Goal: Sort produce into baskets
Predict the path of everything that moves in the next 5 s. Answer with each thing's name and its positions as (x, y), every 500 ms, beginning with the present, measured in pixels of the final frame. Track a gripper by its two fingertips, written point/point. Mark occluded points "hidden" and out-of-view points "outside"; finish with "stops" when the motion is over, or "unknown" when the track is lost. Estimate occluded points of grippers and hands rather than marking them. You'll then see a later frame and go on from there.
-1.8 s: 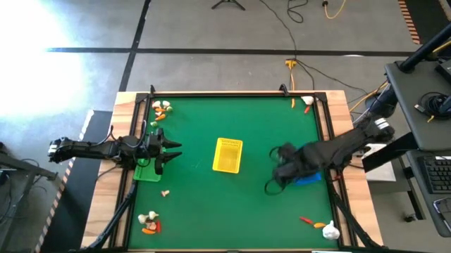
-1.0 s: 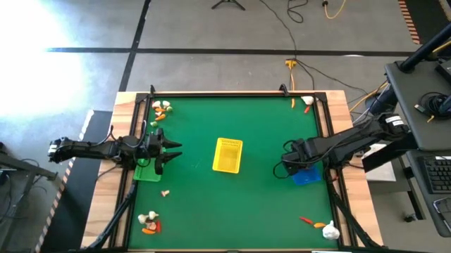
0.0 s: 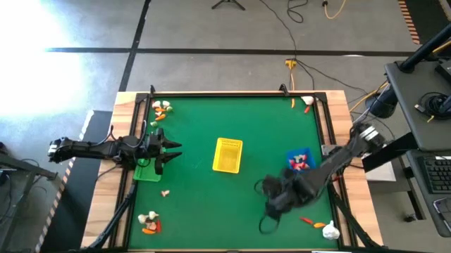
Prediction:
red chili pepper: (306, 220) hidden hidden hidden hidden hidden hidden hidden hidden (225, 154) (225, 154)
robot's right gripper: (271, 199)/(273, 193) (304, 232)/(306, 224) (311, 226)/(313, 219) (304, 225)/(304, 225) (257, 202)/(257, 202) (223, 152)/(224, 152) (224, 154)/(224, 153) (225, 153)/(227, 150) (246, 193)/(247, 187) (307, 228)/(310, 221) (319, 232)/(321, 222)

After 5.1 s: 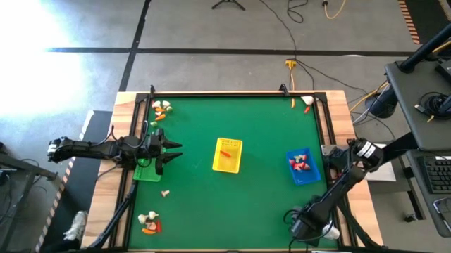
robot's right gripper: (318, 231)/(320, 222) (318, 224)/(318, 222) (270, 205)/(270, 204) (214, 151)/(214, 150) (216, 147)/(216, 146) (220, 148)/(220, 147) (227, 149)/(227, 148) (232, 139)/(235, 132) (284, 115)/(293, 113) (287, 110)/(295, 111) (290, 102)/(297, 103)

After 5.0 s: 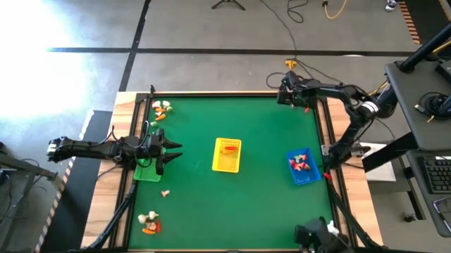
slim orange carrot: (293, 103) (291, 103) hidden hidden hidden hidden (229, 150) stops
robot's right gripper: (290, 102)/(297, 103) (291, 102)/(293, 102) (275, 106)/(275, 106) (237, 147)/(237, 147) (226, 155)/(226, 155) (230, 150)/(231, 146) (254, 121)/(259, 116) (293, 114)/(303, 117) (301, 105)/(310, 109) (304, 109)/(310, 114) (305, 113)/(307, 115)

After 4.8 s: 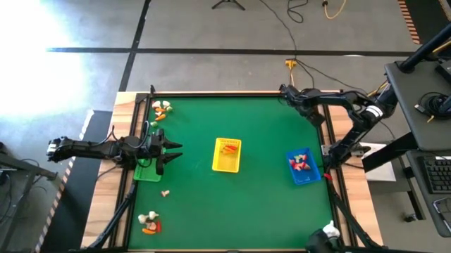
red chili pepper: hidden hidden hidden (309, 110) (309, 110) hidden hidden hidden hidden (257, 119) hidden
robot's right gripper: (306, 110)/(310, 114) (302, 116)/(302, 116) (284, 111)/(284, 111) (297, 111)/(298, 111) (302, 108)/(309, 108) (304, 111)/(312, 116) (305, 109)/(311, 115) (307, 116)/(307, 117) (288, 111)/(289, 111) (246, 140)/(246, 140) (229, 151)/(229, 150)

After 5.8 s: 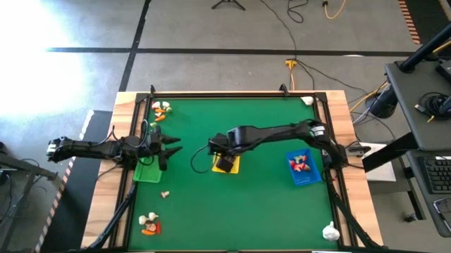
robot's left gripper: (181, 140)/(183, 147) (181, 139)/(182, 142) (186, 147)/(183, 149) (184, 203)/(185, 208) (155, 222)/(159, 229) (159, 226)/(166, 231) (155, 223)/(161, 226) (162, 227)/(164, 229) (209, 188)/(209, 188) (232, 150)/(232, 150) (228, 157)/(228, 160)
robot's right gripper: (228, 155)/(231, 148) (243, 176)/(246, 168) (249, 168)/(253, 160) (259, 167)/(263, 158) (262, 177)/(265, 168) (262, 172)/(264, 164) (261, 170)/(263, 162) (262, 171)/(264, 164) (262, 177)/(264, 171) (274, 203)/(276, 199) (269, 209)/(270, 205)

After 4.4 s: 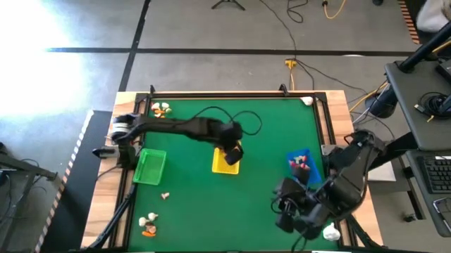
orange carrot: (148, 234) (148, 234) (148, 234) (148, 234) hidden hidden hidden hidden hidden (207, 177) (226, 154)
robot's left gripper: (234, 147)/(234, 147) (228, 158)/(228, 159) (221, 152)/(223, 160) (166, 216)/(164, 227) (141, 232)/(140, 241) (143, 234)/(143, 241) (144, 242)/(144, 244) (168, 232)/(168, 232) (190, 200)/(190, 200) (197, 181)/(197, 181) (220, 162)/(220, 162)
robot's right gripper: (272, 200)/(274, 194) (271, 208)/(272, 204) (259, 201)/(261, 195) (247, 199)/(249, 189) (241, 188)/(244, 178) (242, 186)/(244, 176) (242, 184)/(245, 174) (240, 184)/(243, 173) (251, 202)/(253, 192) (258, 209)/(261, 201) (252, 214)/(256, 208)

